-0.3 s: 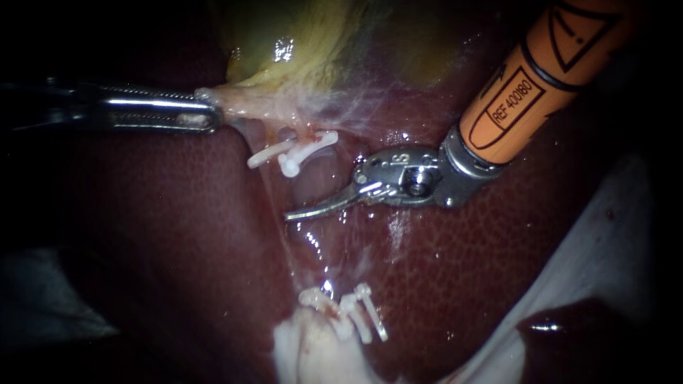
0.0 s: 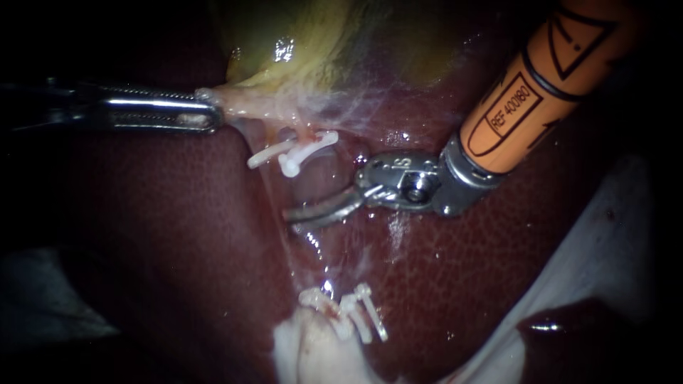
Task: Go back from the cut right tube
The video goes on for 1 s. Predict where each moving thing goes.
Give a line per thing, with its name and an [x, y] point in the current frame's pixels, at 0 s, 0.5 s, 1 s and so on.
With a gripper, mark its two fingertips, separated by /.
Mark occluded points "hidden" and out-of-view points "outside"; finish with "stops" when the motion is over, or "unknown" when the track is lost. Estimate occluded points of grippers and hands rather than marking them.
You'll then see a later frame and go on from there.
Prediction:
right gripper (curved scissors with orange shaft): [283, 214]/[292, 228] [287, 205]/[311, 249] [387, 189]/[390, 249]

